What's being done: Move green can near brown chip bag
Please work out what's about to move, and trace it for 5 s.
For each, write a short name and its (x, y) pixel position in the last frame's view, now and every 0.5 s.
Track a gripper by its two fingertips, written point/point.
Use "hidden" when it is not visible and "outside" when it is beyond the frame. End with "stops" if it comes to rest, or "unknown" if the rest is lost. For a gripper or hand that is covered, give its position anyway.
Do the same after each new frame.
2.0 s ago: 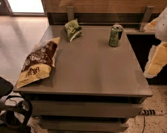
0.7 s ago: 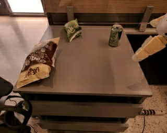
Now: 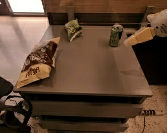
robot gripper: (126, 43)/(148, 17) (125, 41)/(148, 14) (124, 39)/(149, 12) (121, 38)/(144, 15) (117, 38)/(139, 18) (113, 38)/(134, 21) (110, 41)/(129, 27) (109, 41)/(122, 31) (109, 40)/(118, 32) (109, 39)/(114, 34) (108, 39)/(112, 34)

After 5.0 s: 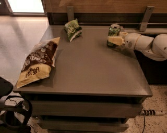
green can: (114, 36) (112, 33) (110, 33) (105, 40) (100, 48) (90, 55) (82, 59) (81, 62) (79, 66) (76, 68) (74, 68)
robot gripper: (108, 39)/(112, 34) (106, 37)/(111, 31) (104, 37)/(109, 31) (98, 45)/(103, 38) (94, 54)/(99, 45) (84, 62)/(88, 52) (77, 67)/(81, 56) (76, 69)/(80, 58) (74, 73)/(78, 62) (71, 74)/(75, 64) (68, 75)/(72, 64)

